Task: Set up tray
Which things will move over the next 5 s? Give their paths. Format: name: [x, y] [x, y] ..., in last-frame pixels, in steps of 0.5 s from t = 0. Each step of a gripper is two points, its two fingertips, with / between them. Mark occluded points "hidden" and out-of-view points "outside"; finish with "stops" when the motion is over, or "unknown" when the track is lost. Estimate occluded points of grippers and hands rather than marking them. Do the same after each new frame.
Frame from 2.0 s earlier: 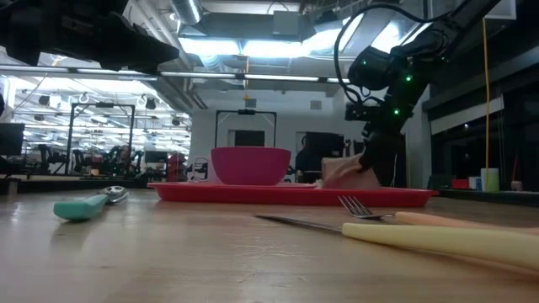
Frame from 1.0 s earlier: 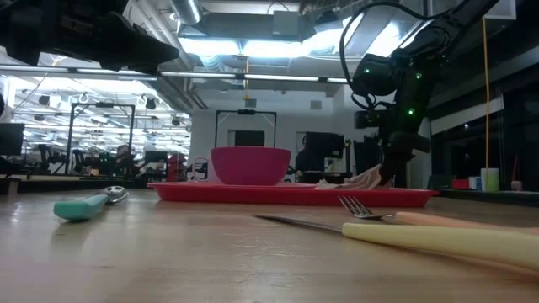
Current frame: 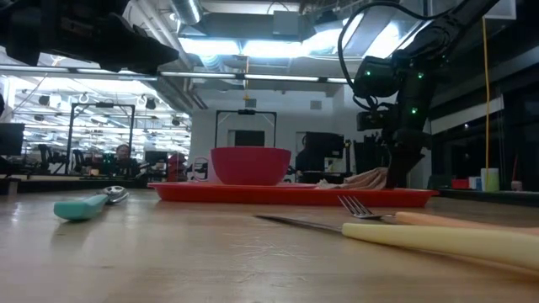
robot's right gripper: [387, 183]/[382, 181] [384, 173]/[378, 174] [375, 161]/[372, 165] [366, 159]/[366, 161] [384, 179]/[384, 179] [382, 187]/[382, 187] [373, 168]/[373, 168] [378, 175]/[378, 175] [368, 136]/[368, 136] [371, 95]/[371, 95] [420, 82]/[420, 82]

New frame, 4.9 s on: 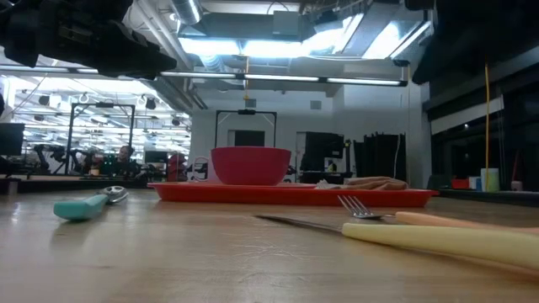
orange-handled fork: [441, 220] [441, 220] [441, 220] [441, 220] [441, 220] [441, 220] [441, 220] [442, 215] [446, 204] [449, 192] [434, 175]
robot's left gripper: [175, 63]/[175, 63] [179, 47]/[179, 47] stops
robot's right gripper: [412, 73]/[412, 73] [418, 64]/[418, 64] [423, 63]/[423, 64] [401, 67]/[406, 71] [397, 129]/[422, 135] [408, 176]/[437, 176] [405, 219]/[437, 219] [420, 235]/[452, 232] [437, 234]/[445, 232] [435, 223]/[442, 222] [418, 143]/[424, 144]

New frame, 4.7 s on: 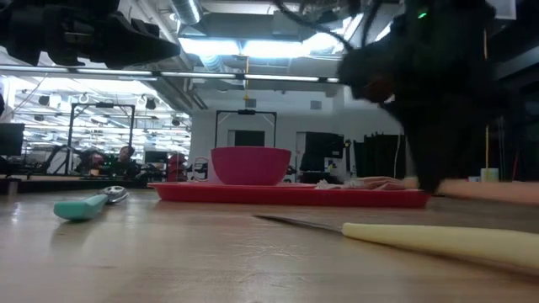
orange-handled fork: [450, 188] [424, 167] [399, 147] [377, 133] [371, 143] [364, 153] [361, 165] [362, 173] [362, 173] [361, 176] [360, 181]
robot's left gripper: [179, 50]/[178, 50] [181, 35]/[181, 35] [184, 38]/[183, 38] [186, 42]/[186, 42] [186, 42]/[186, 42] [186, 42]/[186, 42] [187, 37]/[187, 37] [187, 37]/[187, 37] [188, 28]/[188, 28] [188, 27]/[188, 28] [188, 20]/[188, 20]
robot's right gripper: [432, 188]/[439, 188] [403, 110]/[406, 113] [386, 128]/[389, 130] [361, 117]/[364, 119] [350, 129]/[354, 130] [349, 136]/[353, 137] [354, 160]/[359, 161] [354, 171]/[359, 172] [355, 171]/[360, 172] [355, 170]/[360, 172] [356, 185]/[361, 186]

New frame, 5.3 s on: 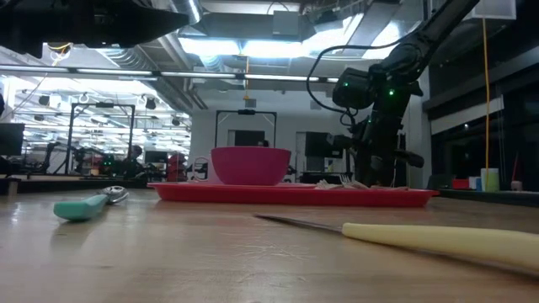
robot's right gripper: [356, 185]/[361, 186] [356, 186]/[361, 187] [355, 186]/[360, 187] [355, 186]/[360, 187] [352, 190]/[357, 192] [352, 190]/[359, 192] [348, 190]/[361, 193] [343, 168]/[357, 173] [339, 119]/[349, 124] [324, 91]/[325, 92] [321, 88]/[321, 89]

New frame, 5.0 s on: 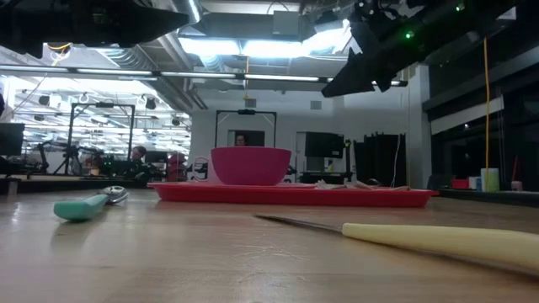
robot's left gripper: [188, 19]/[187, 19] [188, 20]/[187, 20] [188, 20]/[187, 20] [188, 21]/[187, 20] [174, 66]/[174, 66] [173, 98]/[173, 98] [176, 117]/[175, 117] [169, 128]/[153, 131] [141, 164]/[114, 166] [120, 192]/[92, 194] [110, 207]/[83, 208]
robot's right gripper: [321, 88]/[321, 89] [305, 82]/[305, 83] [297, 80]/[298, 80] [295, 81]/[295, 81] [296, 86]/[296, 86] [296, 87]/[296, 87] stops

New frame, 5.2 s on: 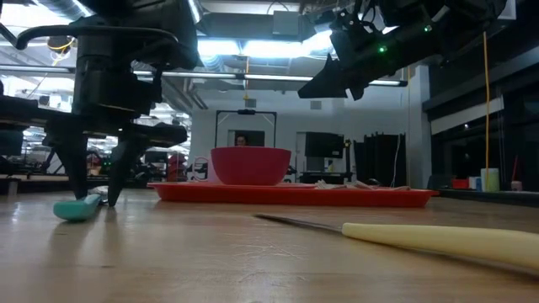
teal-handled spoon: [84, 204] [93, 204] [109, 204] [127, 176] [148, 148] [185, 114] [211, 114] [225, 115] stops
robot's left gripper: [106, 208]/[79, 209] [106, 209]/[85, 209] [98, 209]/[90, 209] [104, 193]/[101, 193] [131, 158]/[128, 158] [170, 124]/[168, 124] [208, 118]/[206, 118] stops
robot's right gripper: [297, 90]/[298, 90] [297, 90]/[298, 90] [297, 90]/[298, 90] [297, 89]/[297, 90] [296, 89]/[297, 90] [282, 54]/[282, 55] [293, 49]/[293, 50] [273, 51]/[273, 51] [241, 62]/[244, 64] [219, 102]/[224, 101] [226, 110]/[231, 107]

